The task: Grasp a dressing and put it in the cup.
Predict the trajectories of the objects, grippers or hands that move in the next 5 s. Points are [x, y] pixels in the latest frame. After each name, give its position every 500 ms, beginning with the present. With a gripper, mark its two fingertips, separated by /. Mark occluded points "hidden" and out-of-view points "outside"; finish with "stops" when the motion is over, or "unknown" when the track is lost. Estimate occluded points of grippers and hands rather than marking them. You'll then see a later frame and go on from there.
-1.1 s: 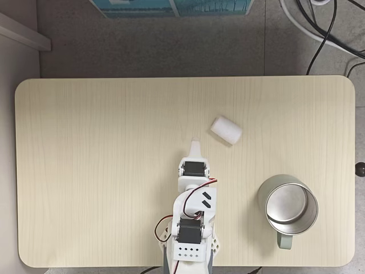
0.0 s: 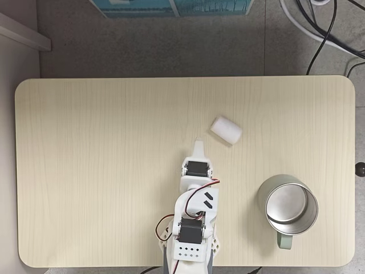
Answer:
white gauze roll: [226, 130] [226, 130] [226, 130] [226, 130] [226, 128] [225, 126] [223, 132] [232, 140] [255, 158] [279, 177] [285, 191]
white robot gripper: [199, 138]/[198, 140] [209, 131]/[207, 138] [219, 124]/[216, 136] [228, 116]/[221, 141] [233, 115]/[223, 141] [230, 120]/[223, 137] [228, 125]/[222, 140] [238, 135]/[231, 148] [263, 156]/[253, 167] [288, 178]/[276, 186] [298, 194]/[279, 201]

